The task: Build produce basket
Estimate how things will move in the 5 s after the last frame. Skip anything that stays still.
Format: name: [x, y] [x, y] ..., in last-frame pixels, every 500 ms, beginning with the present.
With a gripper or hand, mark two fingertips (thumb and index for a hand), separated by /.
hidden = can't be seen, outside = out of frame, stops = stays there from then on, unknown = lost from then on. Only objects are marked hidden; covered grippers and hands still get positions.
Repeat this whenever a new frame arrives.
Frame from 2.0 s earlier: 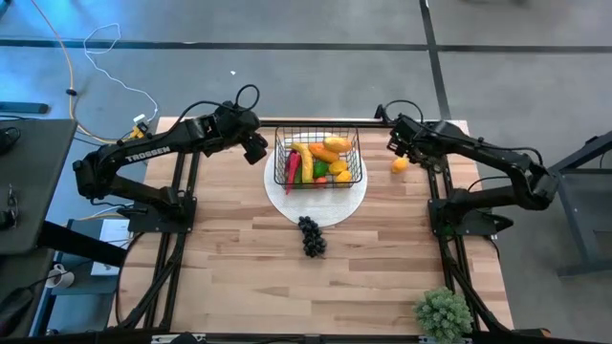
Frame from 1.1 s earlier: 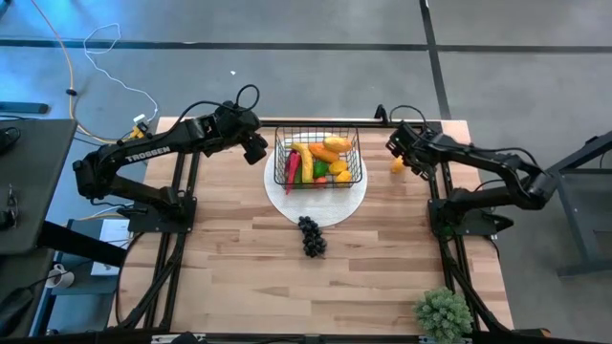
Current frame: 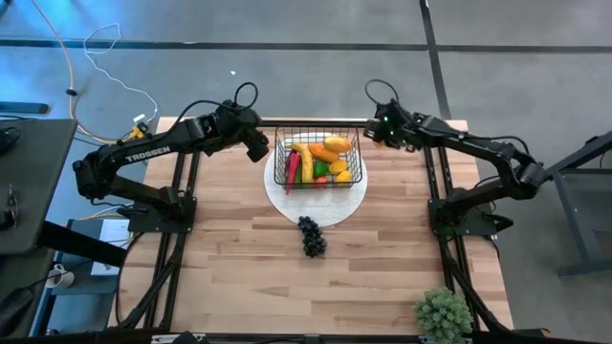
yellow lemon: [381, 140] [353, 123] [337, 155] [336, 168] [332, 174] stops
robot's left gripper: [253, 120]/[261, 131] [254, 123]/[263, 133] [257, 128]/[267, 136] [260, 136]/[269, 143] [256, 147]/[268, 154] [267, 166]/[276, 177] [282, 179]/[282, 196] [302, 195]/[294, 212] [315, 217]/[305, 232] [316, 229]/[306, 242] [312, 231]/[306, 241]
robot's right gripper: [375, 137]/[382, 140] [347, 127]/[353, 126] [333, 162]/[338, 157] [334, 174]/[338, 168] [333, 174]/[339, 164] [330, 166]/[338, 157] [331, 154]/[343, 148] [337, 146]/[351, 141] [340, 148]/[354, 144] stops

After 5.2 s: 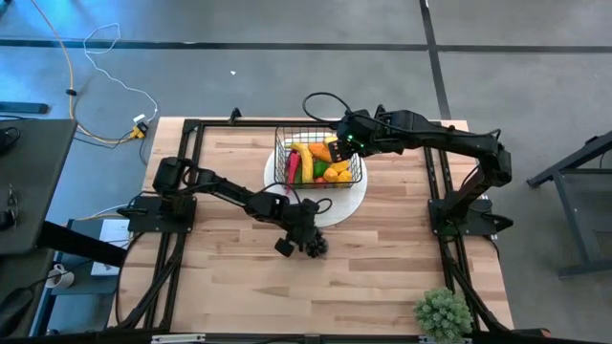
bunch of dark grapes: [314, 238] [313, 240] [317, 219] [322, 197] [314, 144] [302, 143] [297, 146] stops
robot's left gripper: [311, 234]/[308, 238] [307, 238]/[307, 238] [311, 232]/[311, 232] [316, 203]/[316, 203] [306, 147]/[306, 147] [295, 145]/[295, 145] [290, 146]/[292, 147] [288, 144]/[295, 149] [287, 142]/[293, 148] [267, 166]/[271, 175] [253, 186]/[255, 195]
robot's right gripper: [341, 148]/[355, 144] [341, 148]/[355, 144] [344, 147]/[358, 142] [347, 139]/[362, 134] [357, 125]/[371, 119] [368, 113]/[381, 106] [371, 110]/[384, 103] [371, 111]/[384, 103] [362, 120]/[375, 113] [335, 134]/[348, 127] [321, 147]/[333, 140]

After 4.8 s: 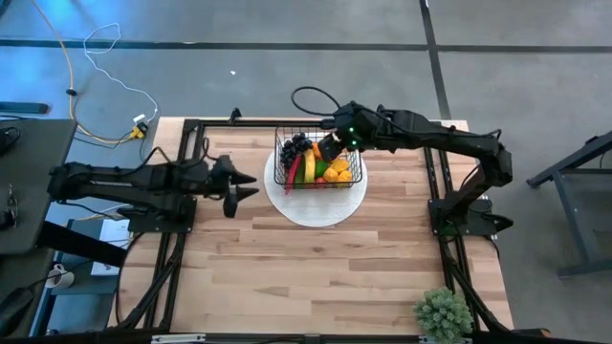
robot's left gripper: [257, 180]/[260, 189] [250, 191]/[250, 200] [250, 198]/[250, 206] [250, 189]/[249, 198] stops
robot's right gripper: [322, 141]/[335, 134] [320, 150]/[332, 142] [349, 124]/[361, 113] [405, 124]/[418, 112] [400, 156]/[408, 145] [389, 180]/[393, 167] [387, 195]/[388, 182] [384, 198]/[385, 185] stops

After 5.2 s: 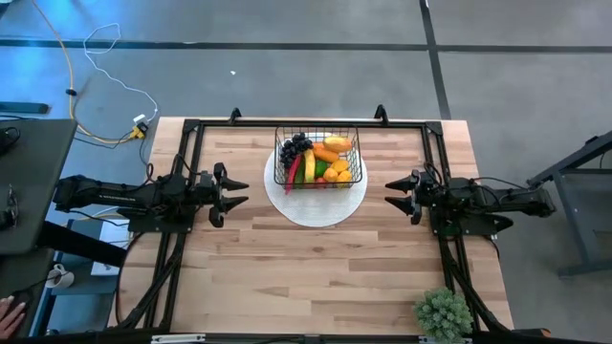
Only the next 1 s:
black computer mouse: [14, 308] [9, 320] [9, 321]
human hand: [1, 302]/[12, 298] [0, 320]/[8, 315] [0, 319]/[11, 314]

